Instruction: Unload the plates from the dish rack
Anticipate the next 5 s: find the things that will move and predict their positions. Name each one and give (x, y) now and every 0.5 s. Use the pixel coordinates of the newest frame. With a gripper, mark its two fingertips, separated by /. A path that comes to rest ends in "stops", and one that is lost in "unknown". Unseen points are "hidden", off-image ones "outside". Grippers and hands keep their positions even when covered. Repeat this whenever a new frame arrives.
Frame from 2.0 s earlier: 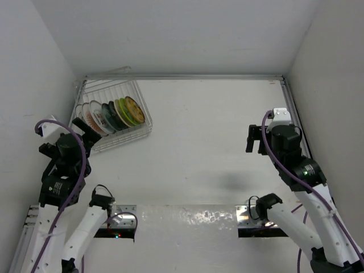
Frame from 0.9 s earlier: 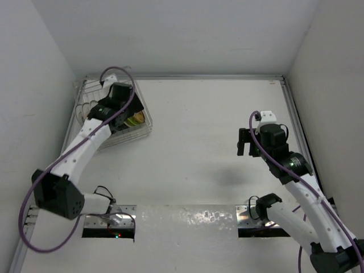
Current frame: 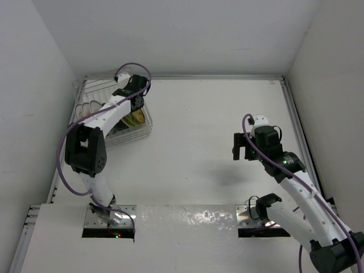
yellow patterned plate: (135, 110) (135, 110) (138, 86) (175, 106) (185, 110) (205, 103) (209, 103) stops
lime green plate: (129, 111) (129, 111) (129, 111) (129, 111) (129, 111) (129, 111) (129, 111) (129, 111) (129, 111) (129, 111) (131, 101)
robot's left gripper: (127, 108)/(132, 106) (126, 109)/(126, 109) (123, 87)/(123, 87) (163, 105)/(163, 105) (169, 109)/(176, 107) (135, 110)/(154, 105) (118, 110)/(139, 104) (124, 105)/(137, 100) (119, 103)/(127, 100) (121, 107)/(123, 107) (119, 103)/(119, 103)
robot's right gripper: (233, 149)/(254, 147) (233, 149)/(254, 147) (224, 143)/(243, 142) (197, 111)/(206, 115) (197, 115)/(197, 115) (218, 108)/(218, 108) (217, 105)/(221, 110) (222, 114)/(237, 122) (215, 135)/(231, 140) (214, 132)/(230, 137) (213, 132)/(229, 136)

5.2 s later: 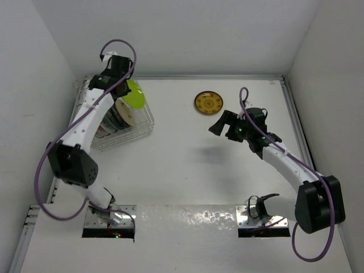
lime green plate: (133, 93) (169, 96) (190, 102) (208, 97) (215, 97) (210, 102) stops
cream floral plate: (125, 113) (125, 113) (125, 113) (125, 113) (125, 113) (125, 113) (125, 113) (125, 113) (125, 113) (124, 111) (130, 100)
robot's left gripper: (118, 91)/(118, 91) (155, 99)/(155, 99) (162, 101)/(167, 100) (121, 103)/(142, 98) (108, 110)/(131, 107) (111, 112)/(133, 109) (113, 114)/(132, 108) (115, 100)/(123, 96) (114, 104)/(121, 101) (117, 110)/(118, 110) (110, 95)/(110, 95)
robot's right gripper: (210, 128)/(224, 133) (189, 107)/(195, 109) (192, 107)/(192, 107) (226, 100)/(226, 100) (221, 101)/(222, 101) (208, 97)/(223, 104) (207, 115)/(224, 117) (209, 143)/(226, 144) (207, 143)/(224, 144) stops

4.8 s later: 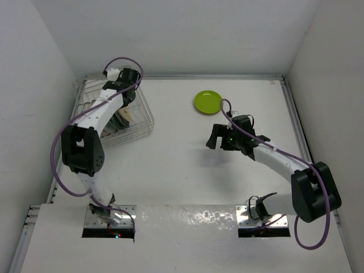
cream floral plate: (122, 108) (144, 85) (166, 100) (185, 113) (211, 95) (210, 102) stops
black plate: (119, 115) (119, 115) hidden hidden (119, 115) (119, 115) (119, 115) (119, 115) (119, 114) (115, 106) (132, 92)
robot's left gripper: (114, 105)/(114, 105) (129, 88)/(129, 88) (160, 105)/(160, 105) (148, 115)/(164, 111) (112, 106)/(133, 100) (107, 113)/(129, 107) (111, 115)/(132, 109) (109, 110)/(120, 105) (108, 110)/(114, 107) (111, 109)/(111, 109) (121, 90)/(122, 90)
robot's right gripper: (207, 144)/(223, 145) (192, 120)/(201, 123) (188, 114)/(194, 116) (197, 115)/(197, 115) (221, 96)/(221, 96) (213, 100)/(226, 109) (206, 103)/(222, 109) (208, 125)/(225, 127) (208, 135)/(224, 138) (208, 134)/(224, 136) (190, 114)/(197, 119)

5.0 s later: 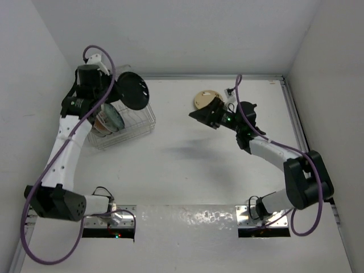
black plate: (133, 91) (163, 112) (171, 114) (207, 100) stops
blue patterned plate: (114, 116) (114, 116) (114, 116) (114, 116) (114, 116) (114, 116) (114, 115) (115, 113) (127, 88) (161, 103) (182, 107)
robot's left gripper: (121, 90)/(122, 90) (152, 111)/(152, 111) (145, 118)/(159, 111) (111, 110)/(131, 103) (106, 116)/(127, 109) (103, 115)/(118, 108) (104, 115)/(111, 112) (104, 114)/(104, 114) (111, 88)/(111, 88) (149, 105)/(149, 105) (127, 111)/(145, 104)
robot's right gripper: (190, 114)/(197, 119) (175, 115)/(180, 117) (185, 116)/(185, 116) (218, 104)/(218, 104) (213, 101)/(225, 111) (208, 110)/(224, 115) (207, 124)/(222, 128) (206, 122)/(221, 126) (185, 107)/(193, 112) (178, 105)/(179, 106) (195, 110)/(195, 110)

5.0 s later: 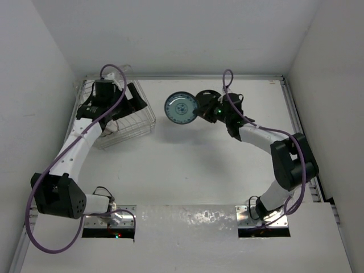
blue patterned plate: (181, 107) (207, 100) (209, 101) (209, 101) (209, 101) (209, 101) (209, 101) hidden (209, 101) stops
white plate with red characters: (105, 116) (105, 116) (105, 116) (105, 116) (105, 116) (99, 106) (133, 89) (157, 108) (189, 127) (207, 142) (207, 142)
robot's left gripper: (127, 111)/(144, 104) (101, 110)/(122, 103) (92, 114)/(114, 105) (93, 112)/(103, 107) (94, 115)/(98, 113) (91, 105)/(91, 105) (121, 93)/(121, 93) (141, 108)/(141, 108) (102, 112)/(121, 103) (83, 118)/(103, 107) (85, 113)/(97, 107)
robot's right gripper: (195, 110)/(195, 110) (221, 97)/(223, 99) (214, 101)/(229, 110) (207, 122)/(224, 125) (206, 125)/(222, 128) (204, 122)/(220, 125) (178, 105)/(184, 111) (174, 107)/(174, 107) (215, 132)/(215, 132) (216, 139)/(230, 146) (220, 139)/(238, 142)

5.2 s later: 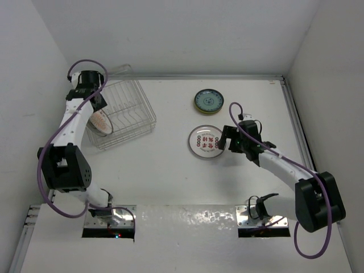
white plate with orange sunburst: (98, 118) (98, 118) (98, 97) (126, 93) (182, 124) (199, 136) (211, 143) (205, 140) stops
white plate with thin dark rim: (93, 120) (93, 120) (93, 120) (93, 120) (93, 120) (93, 120) (93, 120) (93, 120) (93, 120) (89, 112) (84, 98)
robot's left gripper: (83, 114)/(95, 108) (85, 117)/(90, 114) (83, 106)/(83, 106) (123, 92)/(123, 92) (157, 117)/(158, 117) (105, 109)/(126, 101) (87, 116)/(108, 107) (76, 122)/(95, 111) (78, 117)/(87, 111) (82, 117)/(82, 117) (69, 88)/(69, 88)
robot's right gripper: (219, 143)/(237, 146) (217, 143)/(234, 146) (216, 145)/(232, 147) (184, 125)/(193, 125) (190, 117)/(190, 117) (223, 137)/(223, 137) (214, 142)/(229, 147) (218, 142)/(236, 144) (215, 146)/(233, 147) (214, 148)/(231, 148) (209, 146)/(225, 147)

